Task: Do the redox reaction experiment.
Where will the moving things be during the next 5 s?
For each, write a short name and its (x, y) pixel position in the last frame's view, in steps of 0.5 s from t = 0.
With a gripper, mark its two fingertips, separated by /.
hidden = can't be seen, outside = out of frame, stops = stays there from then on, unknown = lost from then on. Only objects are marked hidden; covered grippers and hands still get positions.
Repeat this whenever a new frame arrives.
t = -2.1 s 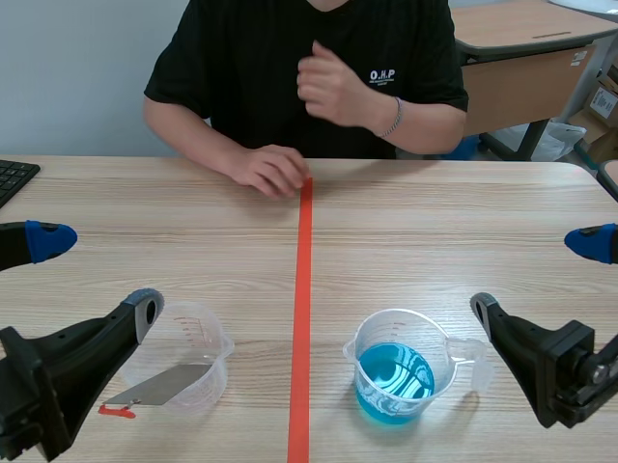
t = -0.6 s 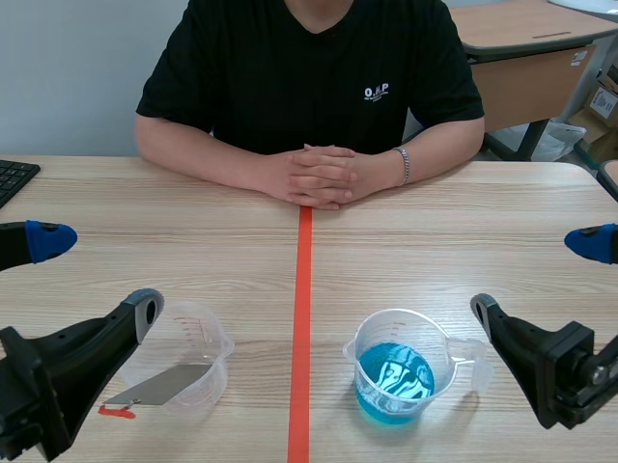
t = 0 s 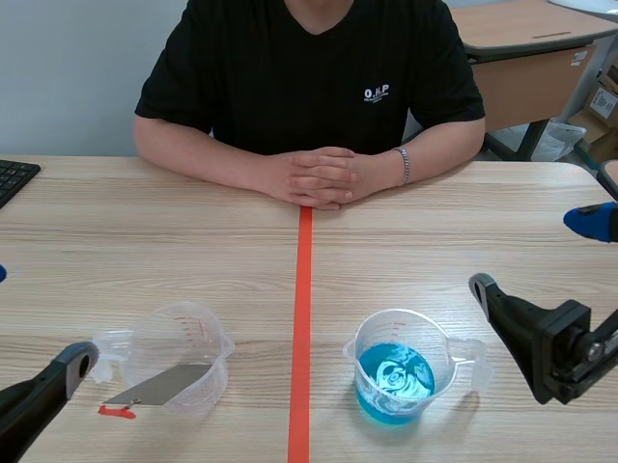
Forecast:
metal plate with red clip: (157, 388) (157, 388) (157, 388) (157, 388) (157, 388) (157, 388) hidden hidden hidden hidden (175, 230)
robot's left gripper: outside/(79, 338) outside outside outside outside stops
robot's right gripper: (480, 285)/(566, 227) (432, 296)/(513, 226) (344, 346)/(418, 240) (241, 420)/(309, 273) outside/(213, 302) outside/(176, 335) (103, 461)/(147, 353) (109, 416)/(125, 378) (111, 395)/(113, 391) (130, 288)/(132, 283) (132, 201)/(134, 196)

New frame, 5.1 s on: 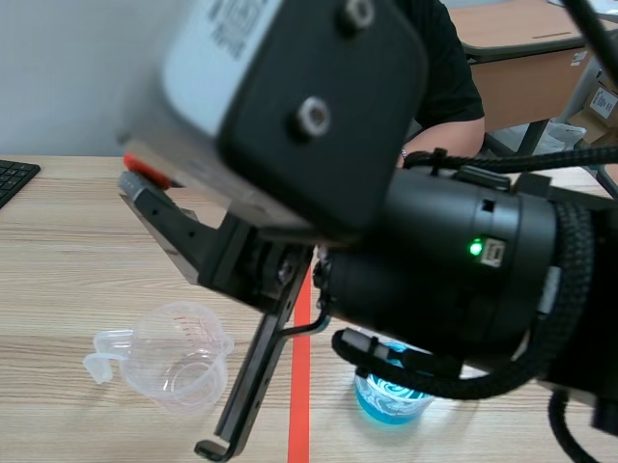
metal plate with red clip: (175, 230) (269, 200) (382, 197) (447, 217) (461, 236) (457, 250) (452, 258) (448, 262) stops
robot's left gripper: outside outside outside outside outside outside (4, 311)/(63, 406) (116, 301)/(118, 308) (252, 290)/(252, 290) (372, 279)/(372, 279) (361, 280)/(361, 280)
robot's right gripper: (138, 186)/(140, 181) (264, 140)/(267, 136) (392, 140)/(394, 136) (493, 162)/(495, 157) (494, 187)/(496, 183) (491, 193)/(493, 188) (487, 203)/(489, 198) stops

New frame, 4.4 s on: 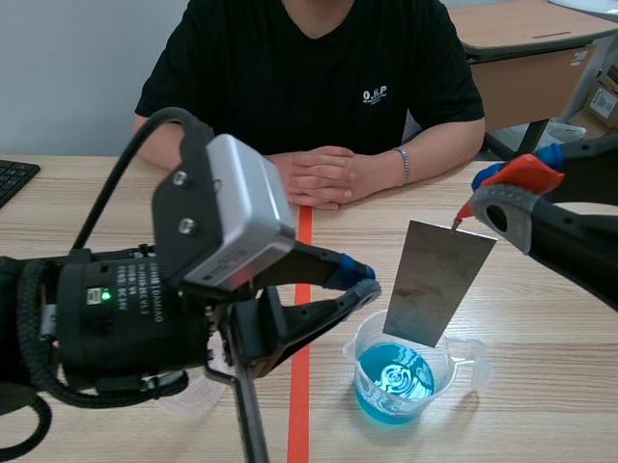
metal plate with red clip: (447, 264) (447, 264) (446, 264) (446, 263) (446, 263) (446, 263) (446, 263) (446, 263) (446, 263) (433, 284) (413, 319)
robot's left gripper: (365, 277)/(365, 277) (361, 279)/(361, 279) (361, 279)/(361, 279) (361, 279)/(361, 279) (351, 284)/(351, 284) (248, 244)/(248, 244) (105, 297)/(105, 297) outside outside outside outside
robot's right gripper: (486, 207)/(487, 202) (486, 206)/(487, 201) (486, 205)/(488, 200) (486, 205)/(487, 200) (486, 205)/(487, 200) (486, 205)/(487, 200) (486, 205)/(487, 200) (486, 205)/(487, 200) (486, 205)/(487, 200) (471, 229)/(472, 225) (437, 270)/(438, 266)

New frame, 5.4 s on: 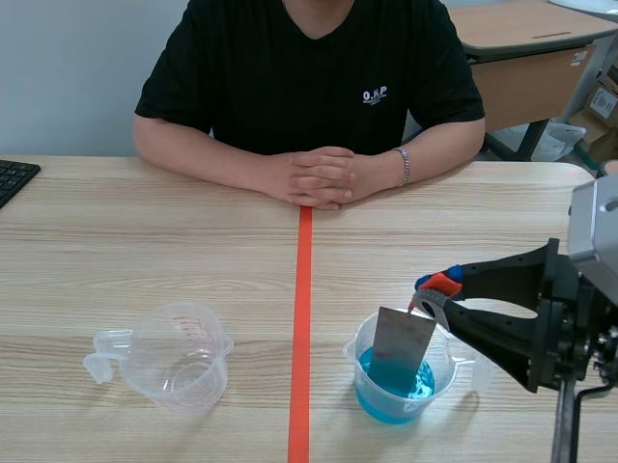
metal plate with red clip: (404, 343) (403, 345) (403, 346) (410, 336) (419, 323) (431, 300) (425, 260) (435, 232) (435, 235) stops
robot's left gripper: outside outside outside outside outside outside outside outside outside outside (120, 293)/(120, 293)
robot's right gripper: (423, 301)/(424, 298) (419, 309)/(420, 306) (419, 309)/(420, 306) (419, 309)/(420, 306) (423, 307)/(424, 304) (456, 259)/(457, 256) (454, 209)/(455, 205) (469, 170)/(470, 166) stops

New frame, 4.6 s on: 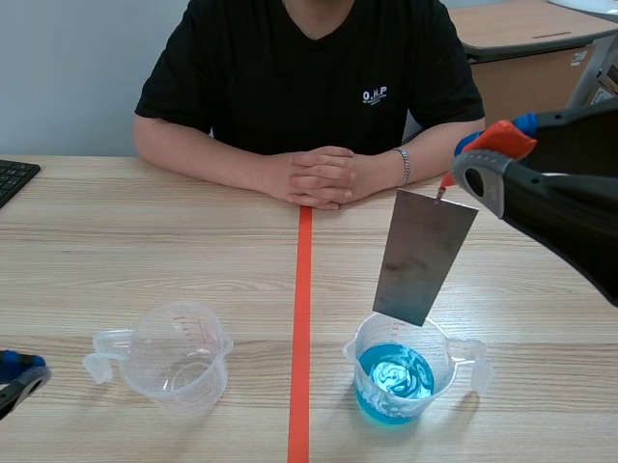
metal plate with red clip: (432, 239) (432, 239) (432, 239) (432, 239) (432, 239) (431, 237) (431, 236) (431, 236) (431, 237) (433, 247) (435, 261)
robot's left gripper: (35, 365)/(35, 365) (143, 292)/(143, 292) (270, 274)/(270, 274) (317, 281)/(317, 281) (331, 286)/(331, 286) (343, 294)/(343, 294) (344, 294)/(344, 294) (320, 289)/(320, 289) (158, 279)/(158, 279) outside outside
robot's right gripper: (465, 173)/(467, 169) (465, 173)/(467, 169) (465, 173)/(467, 169) (465, 173)/(467, 168) (466, 172)/(467, 168) (466, 171)/(467, 167) (466, 169)/(468, 165) (466, 169)/(468, 165) (466, 169)/(468, 165) (466, 174)/(467, 170) (465, 207)/(466, 203)

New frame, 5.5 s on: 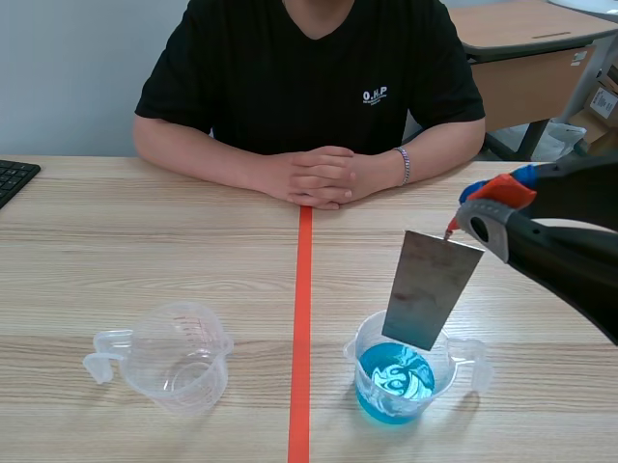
metal plate with red clip: (437, 275) (434, 294) (413, 341) (413, 337) (411, 340) (412, 338) (420, 335) (437, 279) (430, 249) (424, 244) (422, 245)
robot's right gripper: (470, 219)/(471, 215) (466, 244)/(468, 241) (433, 302)/(434, 299) (433, 299)/(434, 296) (433, 299)/(434, 296) (433, 300)/(434, 297) (444, 290)/(445, 287) (468, 232)/(469, 228) (459, 189)/(460, 185) (454, 180)/(456, 175) (454, 179)/(456, 174)

